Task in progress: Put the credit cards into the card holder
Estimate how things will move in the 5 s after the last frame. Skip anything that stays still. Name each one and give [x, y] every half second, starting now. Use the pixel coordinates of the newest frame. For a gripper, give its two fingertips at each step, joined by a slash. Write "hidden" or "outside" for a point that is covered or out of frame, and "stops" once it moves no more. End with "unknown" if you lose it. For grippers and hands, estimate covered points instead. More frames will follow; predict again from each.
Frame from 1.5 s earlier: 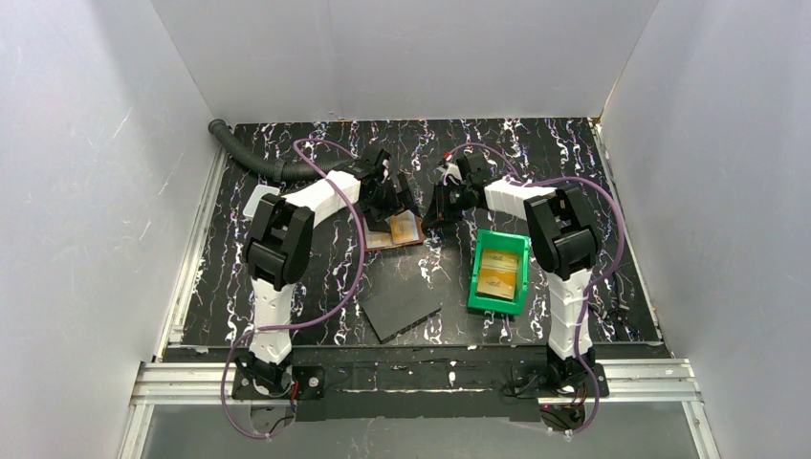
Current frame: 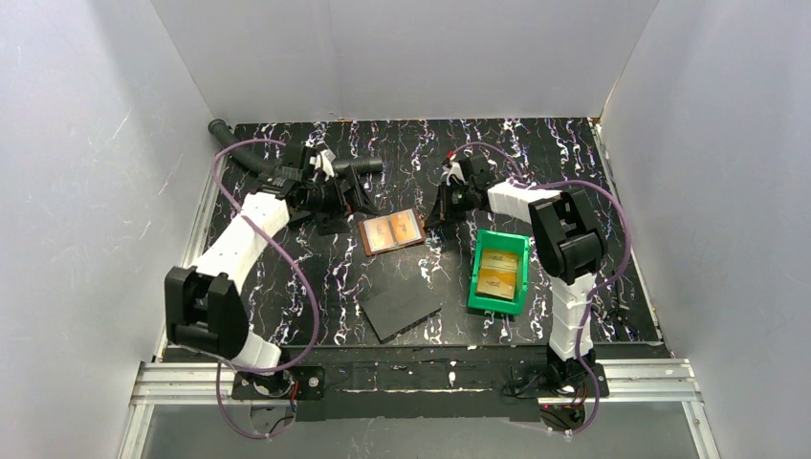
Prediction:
brown leather card holder: [392, 232] [375, 229] [337, 241] [317, 242] [356, 234] [410, 224] [407, 222] [404, 221] [405, 219] [398, 216] [393, 213]
robot's left gripper: [350, 229]/[378, 212] [315, 225]/[348, 211] [262, 215]/[302, 202] [270, 223]/[309, 209] [308, 231]/[342, 218] [341, 241]/[367, 224] [344, 246]/[369, 229] [346, 251]/[371, 235] [356, 249]/[378, 231] stops
robot's right gripper: [427, 224]/[427, 224] [393, 209]/[393, 209] [351, 243]/[354, 242] [330, 251]/[330, 251] [397, 235]/[397, 235] [423, 225]/[423, 225] [400, 226]/[409, 224] [388, 218]/[400, 217] [411, 211]/[419, 214] [414, 214]/[428, 224] [401, 211]/[412, 218]

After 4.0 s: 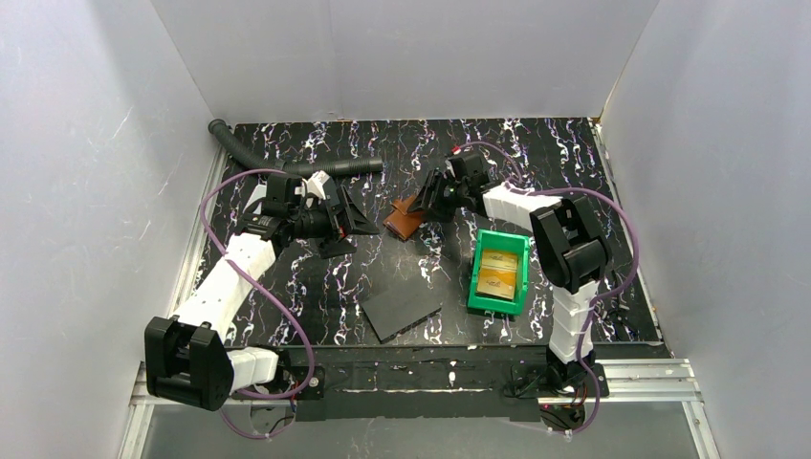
brown leather card holder: [405, 219] [399, 216] [393, 213] [390, 212] [393, 211] [398, 209] [403, 205] stops
robot's left gripper: [356, 248]/[378, 230] [358, 249]/[379, 231] [358, 249]/[379, 232] [364, 244]/[382, 230] [373, 226]/[391, 215] [387, 223]/[393, 218] [381, 225]/[394, 215] [373, 202]/[391, 201] [390, 210]/[403, 208] [385, 210]/[402, 207] [390, 219]/[402, 217]

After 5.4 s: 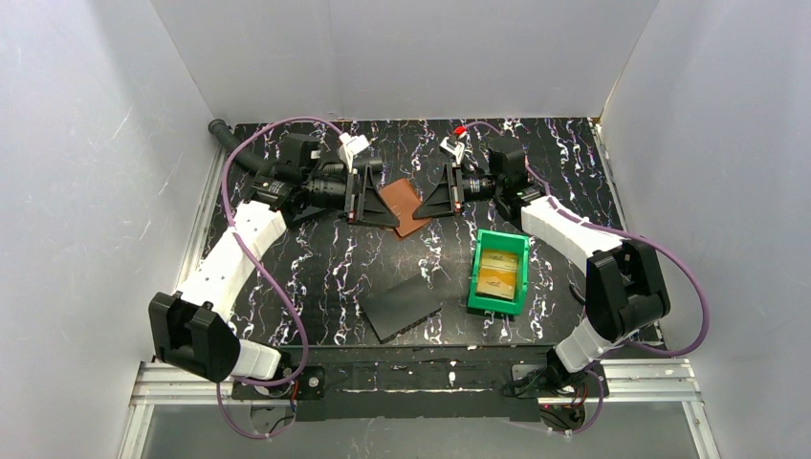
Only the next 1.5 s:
robot's left gripper: [389, 224]/[400, 223] [382, 234]/[390, 233] [359, 231]/[383, 230] [373, 208]/[390, 190]

